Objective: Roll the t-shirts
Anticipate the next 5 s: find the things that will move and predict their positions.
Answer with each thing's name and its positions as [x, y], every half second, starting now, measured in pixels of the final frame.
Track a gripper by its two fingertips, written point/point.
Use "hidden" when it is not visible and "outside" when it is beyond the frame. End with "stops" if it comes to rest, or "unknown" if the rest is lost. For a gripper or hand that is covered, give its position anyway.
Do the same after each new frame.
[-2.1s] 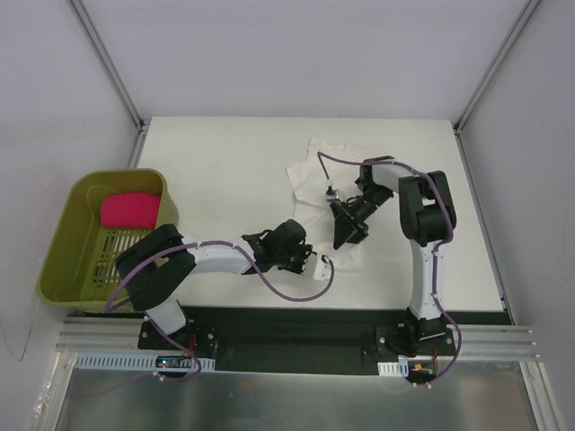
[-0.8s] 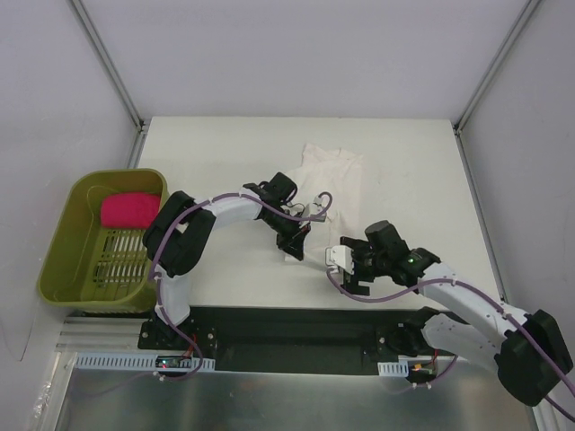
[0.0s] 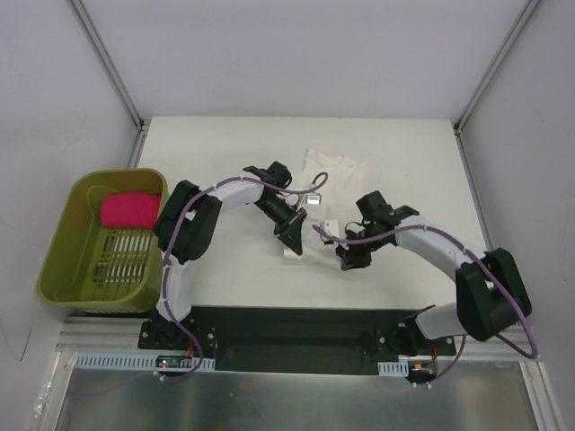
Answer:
robot's left gripper: [302, 251]/[302, 252] [300, 245]/[301, 245] [296, 236]/[298, 236] [275, 229]/[278, 235] [294, 237]/[294, 253] [300, 234]/[299, 244] [306, 238]/[306, 240] [313, 247]/[313, 249] [310, 250]/[310, 251] [310, 247]/[310, 248] [307, 244]/[307, 244]
robot's right gripper: [342, 268]/[342, 265] [344, 255]/[344, 253] [341, 248]/[341, 247] [340, 246]/[340, 245] [340, 242]/[340, 243] [341, 240]/[341, 240] [353, 215]/[355, 218] [383, 201]/[403, 175] [356, 264]/[357, 234] [345, 266]/[342, 239] [343, 253]/[343, 250]

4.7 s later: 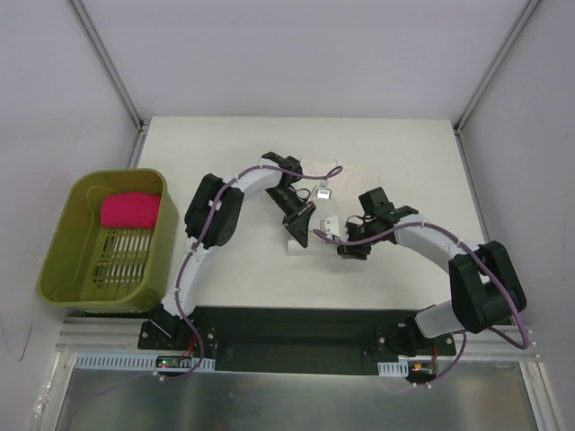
white t-shirt: [333, 211] [335, 211] [338, 212] [340, 212] [341, 210] [341, 210] [346, 209] [348, 217] [340, 226] stops
robot's left gripper: [308, 244]/[308, 245] [311, 243]/[311, 243] [305, 223]/[308, 225] [308, 224]/[307, 241] [309, 223]/[308, 240] [316, 225]/[313, 241] [320, 232]/[317, 237] [321, 239]/[319, 242] [318, 255]/[318, 257] stops
robot's right gripper: [343, 256]/[342, 244] [348, 256]/[347, 254] [351, 252]/[351, 251] [344, 245]/[344, 245] [345, 240]/[345, 241] [345, 239]/[345, 240] [355, 219]/[355, 229] [397, 208]/[421, 188] [360, 271]/[366, 241] [351, 277]/[352, 246] [349, 270]/[349, 258]

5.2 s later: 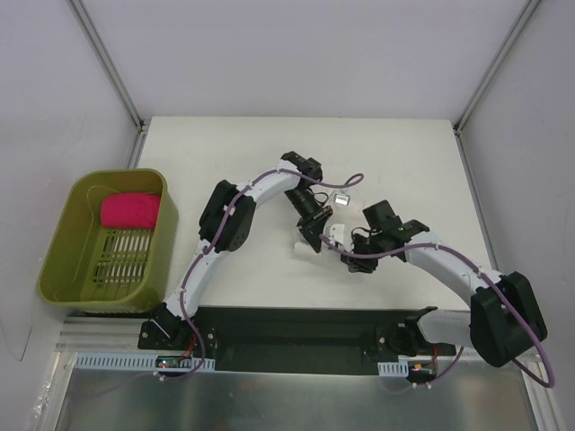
white t-shirt: [340, 230] [341, 233] [342, 231] [345, 230] [350, 232] [340, 248] [321, 247] [322, 246] [322, 246] [321, 244] [320, 239]
robot's left gripper: [321, 249]/[321, 250] [310, 219]/[311, 224] [316, 237]/[312, 255] [325, 232]/[319, 249] [329, 238]/[325, 244] [314, 263]/[312, 266] [311, 257]/[312, 259] [315, 254]/[316, 257] [315, 254]/[316, 257] [315, 252]/[317, 254] [312, 246]/[315, 249]
robot's right gripper: [350, 269]/[351, 261] [355, 260]/[356, 257] [352, 251]/[353, 251] [353, 249]/[353, 249] [356, 236]/[356, 241] [413, 190]/[441, 171] [385, 244]/[404, 216] [361, 277]/[364, 244] [345, 274]/[343, 242] [340, 269]/[338, 248] [338, 266]/[337, 247]

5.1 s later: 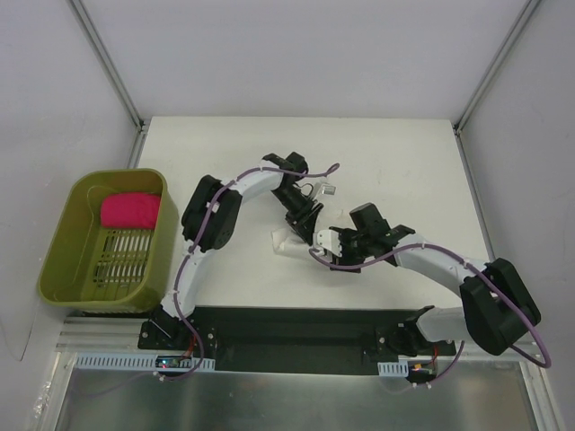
white t-shirt: [320, 237] [317, 235] [317, 234] [317, 234] [319, 240] [318, 247] [322, 253] [328, 257] [329, 256] [319, 254] [300, 255]
robot's left gripper: [308, 240]/[312, 244] [281, 208]/[293, 239] [292, 230]/[289, 261] [300, 239]/[297, 250] [301, 250]/[299, 255] [301, 261]/[298, 266] [304, 267]/[302, 272] [309, 256]/[307, 259] [310, 251]/[310, 253] [299, 250]/[300, 252] [272, 259]/[274, 261]
robot's right gripper: [337, 267]/[337, 246] [336, 261]/[336, 248] [336, 259]/[336, 247] [336, 258]/[336, 247] [338, 268]/[339, 251] [338, 269]/[339, 263] [344, 283]/[344, 276] [350, 270]/[349, 267] [350, 269]/[350, 266] [337, 264]/[339, 262] [316, 260]/[317, 257]

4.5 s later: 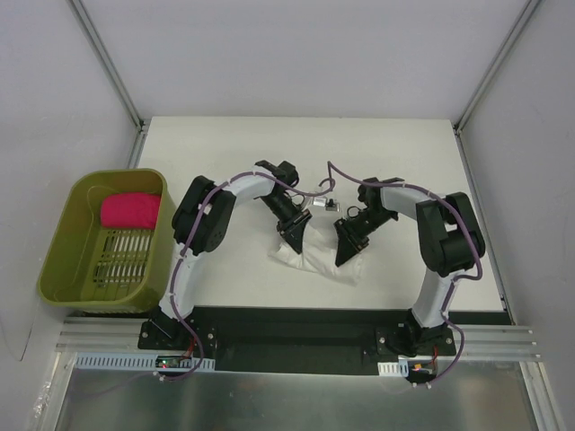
white t-shirt: [319, 254] [299, 255] [288, 257] [286, 254] [283, 249] [283, 249] [286, 249] [298, 250] [299, 254] [296, 259] [296, 260]
robot's left gripper: [299, 250]/[300, 252] [272, 259]/[274, 261] [267, 261]/[269, 263] [262, 240]/[267, 250] [278, 198]/[287, 225] [278, 245]/[276, 268] [290, 248]/[284, 268] [304, 248]/[300, 254] [306, 265]/[306, 267] [302, 261]/[302, 262] [302, 262]/[302, 263]
robot's right gripper: [337, 264]/[339, 262] [315, 260]/[317, 257] [305, 265]/[307, 263] [303, 264]/[305, 263] [301, 254]/[304, 254] [301, 254]/[304, 254] [302, 253]/[304, 253] [345, 190]/[362, 186] [394, 178]/[423, 168] [353, 277]/[357, 245] [333, 279]/[327, 248]

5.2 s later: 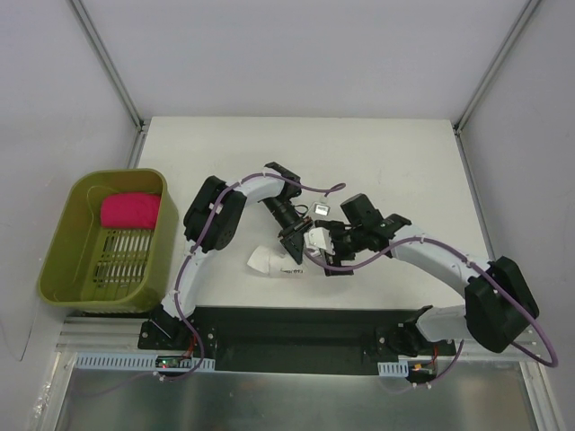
white t-shirt: [296, 260] [295, 257] [294, 253] [293, 251] [294, 251] [297, 252] [301, 258] [305, 258] [311, 259] [315, 259] [320, 254]
robot's left gripper: [302, 262]/[302, 263] [299, 260]/[300, 264] [260, 229]/[269, 246] [271, 244]/[274, 273] [282, 245]/[280, 264] [286, 254]/[284, 258] [282, 251]/[277, 264] [286, 243]/[282, 260] [318, 251]/[312, 267] [329, 254]/[322, 270] [333, 245]/[325, 264]
robot's right gripper: [326, 272]/[319, 241] [323, 271]/[317, 253] [320, 261]/[317, 250] [320, 255]/[319, 244] [320, 254]/[319, 244] [324, 260]/[324, 251] [327, 262]/[327, 255] [333, 262]/[335, 260] [335, 262]/[338, 262] [337, 261]/[340, 261] [340, 256]/[344, 257]

